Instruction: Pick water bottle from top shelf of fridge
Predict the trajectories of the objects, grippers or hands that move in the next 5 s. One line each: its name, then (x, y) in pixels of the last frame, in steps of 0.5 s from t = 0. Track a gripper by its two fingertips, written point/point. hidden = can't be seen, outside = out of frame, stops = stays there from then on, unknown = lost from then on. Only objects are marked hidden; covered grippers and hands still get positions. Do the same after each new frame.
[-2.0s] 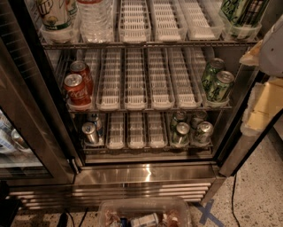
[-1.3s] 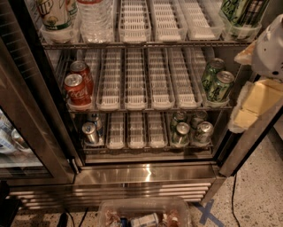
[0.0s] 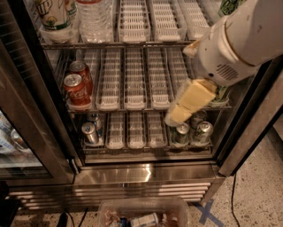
robot gripper with yellow fingers: (170, 121)/(184, 51) (134, 109)/(157, 39) (116, 100)/(142, 30) (112, 102)/(140, 29) (86, 112)/(126, 37) (56, 108)/(107, 41) (54, 84)/(127, 27) (61, 75)/(135, 27) (69, 67)/(142, 27) (74, 61)/(147, 24) (73, 56)/(144, 16)

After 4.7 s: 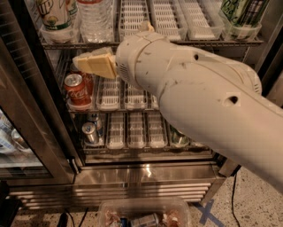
robot gripper with yellow fingers: (74, 61)/(146, 22) (73, 54)/(143, 13) (66, 48)/(134, 6) (59, 44)/(127, 3) (57, 43)/(127, 4) (55, 42)/(128, 5) (52, 37)/(128, 3) (46, 31)/(125, 0) (49, 24)/(118, 0) (58, 15)/(111, 0) (60, 13)/(111, 0)

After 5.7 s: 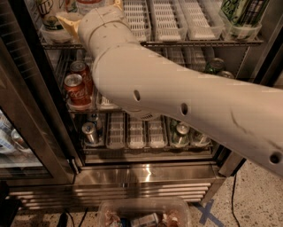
clear water bottle with red-edged label: (94, 18) (94, 18) (94, 18) (94, 18) (94, 18) (94, 18) (93, 18) (93, 17) (91, 13) (90, 9) (91, 6)
robot gripper with yellow fingers: (57, 16)/(117, 0) (59, 14)/(115, 0) (62, 14)/(116, 0) (68, 13)/(115, 0) (73, 12)/(112, 0) (73, 12)/(109, 0) (73, 12)/(107, 0) (72, 10)/(107, 0) (69, 6)/(105, 0) (66, 1)/(104, 0) (65, 0)/(105, 0)

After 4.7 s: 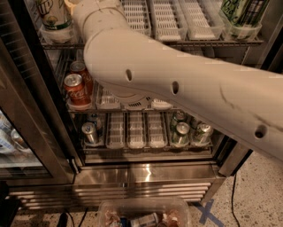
clear water bottle with red-edged label: (89, 8) (92, 5) (103, 4) (127, 8) (132, 10) (133, 12) (133, 19) (121, 27) (130, 40) (148, 56) (150, 62)
robot gripper with yellow fingers: (65, 0)/(104, 0) (64, 0)/(105, 0) (77, 0)/(115, 0) (104, 4)/(139, 0) (110, 9)/(145, 0) (111, 12)/(146, 1) (112, 22)/(147, 5) (99, 41)/(136, 21) (107, 61)/(144, 40) (127, 81)/(161, 61) (130, 90)/(164, 69)

